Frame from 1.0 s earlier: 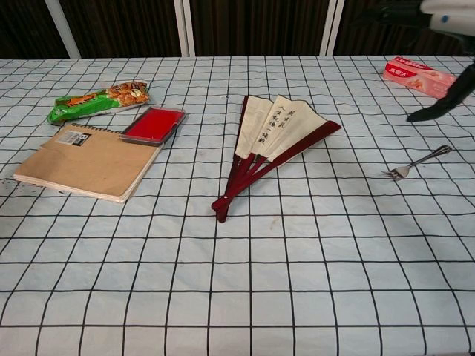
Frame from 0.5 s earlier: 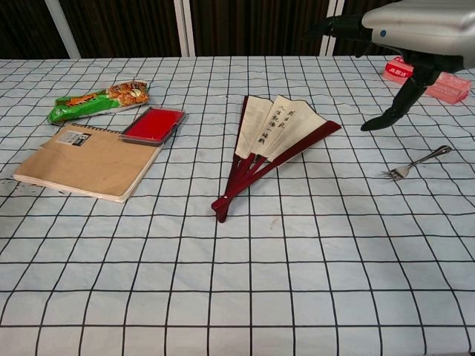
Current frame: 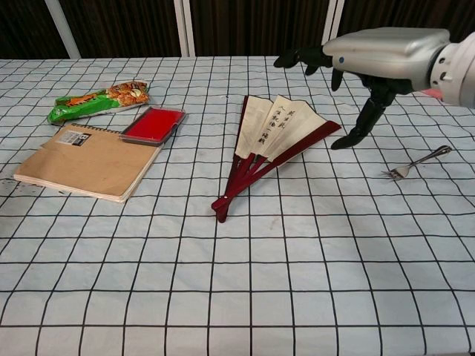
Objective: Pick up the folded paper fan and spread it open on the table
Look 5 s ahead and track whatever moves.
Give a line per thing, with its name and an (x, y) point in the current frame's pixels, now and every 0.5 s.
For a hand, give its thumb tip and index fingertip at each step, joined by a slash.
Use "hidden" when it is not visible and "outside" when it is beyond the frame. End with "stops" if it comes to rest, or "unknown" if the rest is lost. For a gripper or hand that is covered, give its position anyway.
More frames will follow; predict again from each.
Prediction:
paper folding fan with dark red ribs: (270, 144) (270, 144) (270, 144) (270, 144) (270, 144) (271, 145) (276, 151) (271, 138) (267, 105) (260, 68) (251, 59)
right robot hand: (332, 147)/(275, 65) (285, 181)/(252, 148) (274, 185)/(254, 162) (275, 183)/(259, 164) (272, 182)/(257, 163) (274, 188)/(260, 168) (273, 184)/(268, 175) (268, 158)/(265, 152) (262, 102)/(259, 97) (251, 36)/(253, 29) outside

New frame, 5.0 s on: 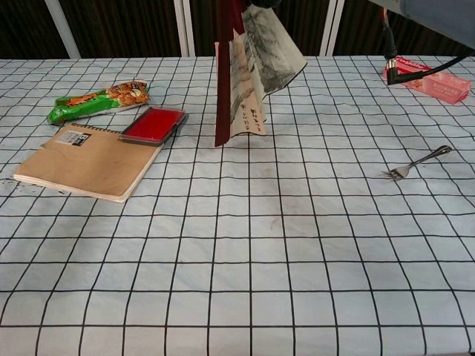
paper folding fan with dark red ribs: (251, 59) (235, 43) (215, 33) (209, 36) (200, 39) (204, 36) (212, 26) (234, 15) (256, 21) (260, 55) (239, 98)
left robot hand: outside (50, 65)/(57, 4) (120, 77)/(120, 27) (165, 94)/(159, 43) (178, 102)/(166, 61) (165, 79)/(153, 58) (122, 60)/(113, 36) (100, 24)/(89, 11) (109, 13)/(95, 6) (124, 37)/(117, 23) (125, 85)/(128, 62)

